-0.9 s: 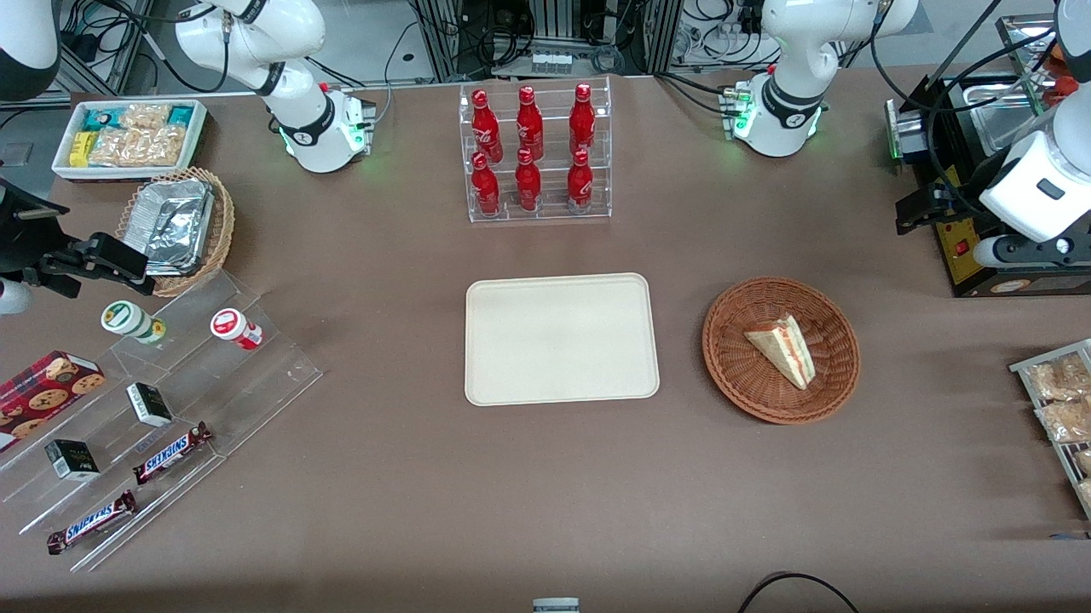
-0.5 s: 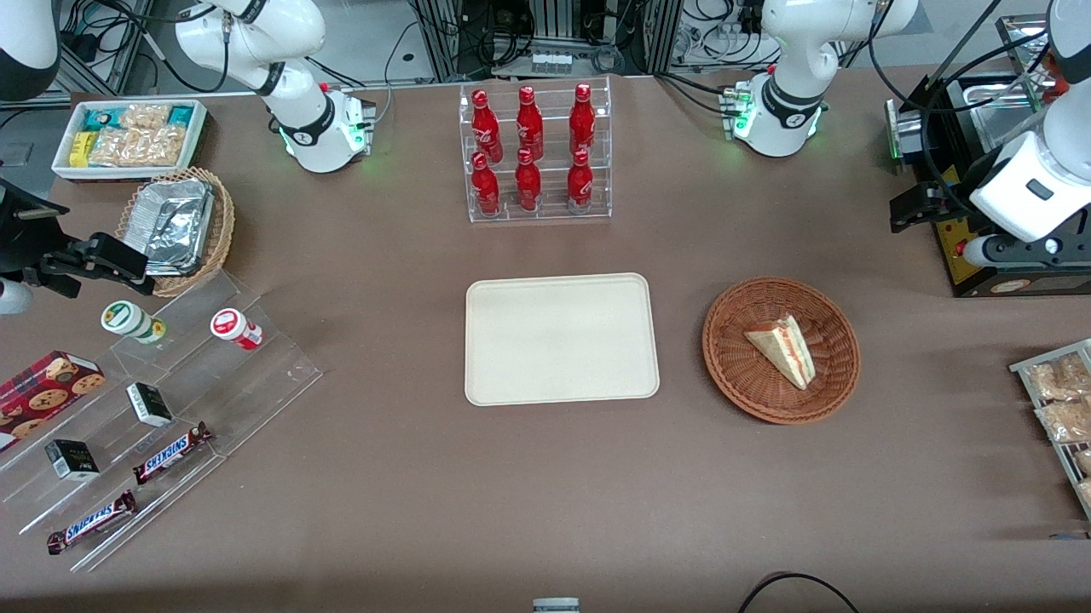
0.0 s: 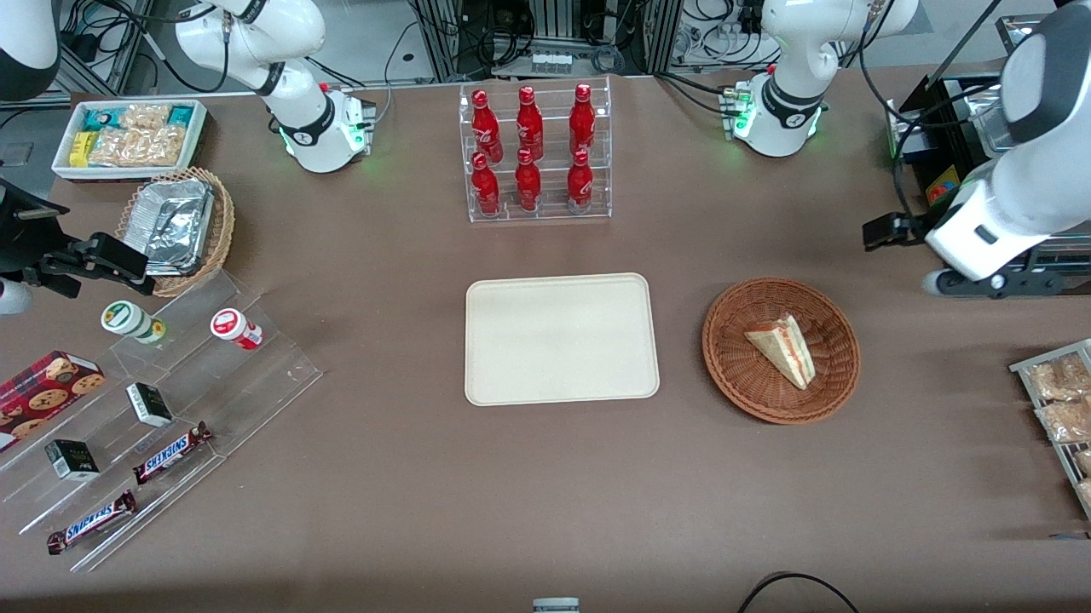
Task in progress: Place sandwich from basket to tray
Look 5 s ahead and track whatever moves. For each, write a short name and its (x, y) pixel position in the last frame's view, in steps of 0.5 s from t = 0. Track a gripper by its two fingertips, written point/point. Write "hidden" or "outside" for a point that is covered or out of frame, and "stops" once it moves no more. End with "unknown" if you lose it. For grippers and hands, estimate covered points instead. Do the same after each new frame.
wrapped triangular sandwich: (782, 349) (782, 349) (782, 349) (782, 349) (782, 349) (782, 349) (782, 348) (767, 343) (712, 339) (646, 339) (589, 341)
gripper: (869, 245)/(934, 245) (817, 283)/(874, 279) (795, 313)/(845, 303) (775, 337)/(812, 310) (773, 346)/(802, 312) (765, 353)/(793, 320) (770, 350)/(783, 333) (771, 331)/(778, 325) (721, 315)/(728, 312) (634, 317)/(641, 315) (577, 324)/(584, 321)

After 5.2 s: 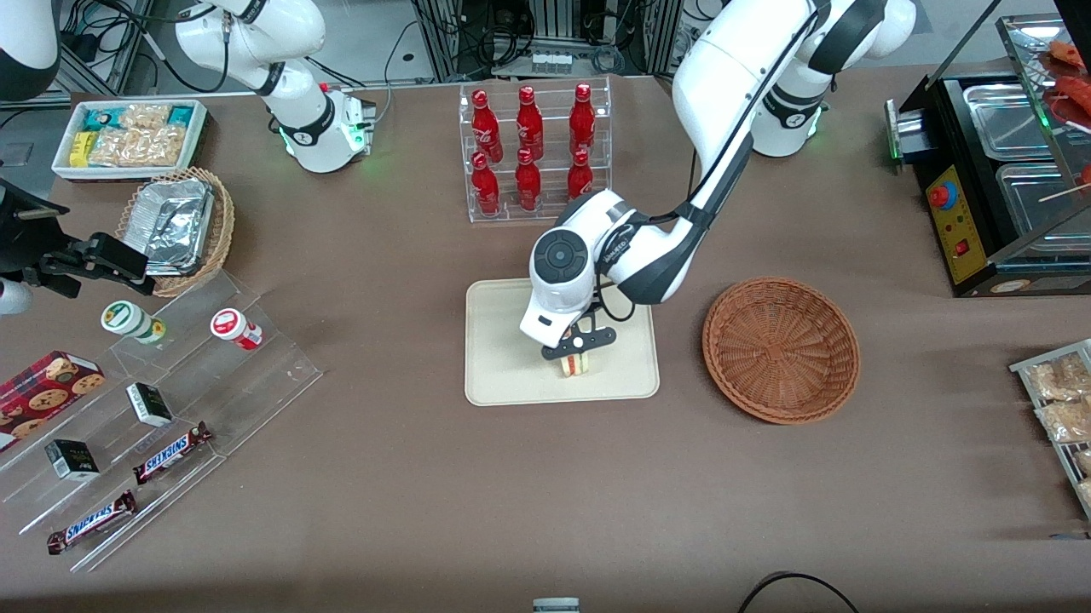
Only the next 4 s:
gripper: (565, 322)/(572, 320) (558, 323)/(566, 321) (540, 330)/(573, 321) (544, 312)/(592, 299) (636, 308)/(690, 296) (746, 295)/(806, 291) (812, 265)/(877, 262) (869, 228)/(939, 229) (912, 210)/(985, 208)

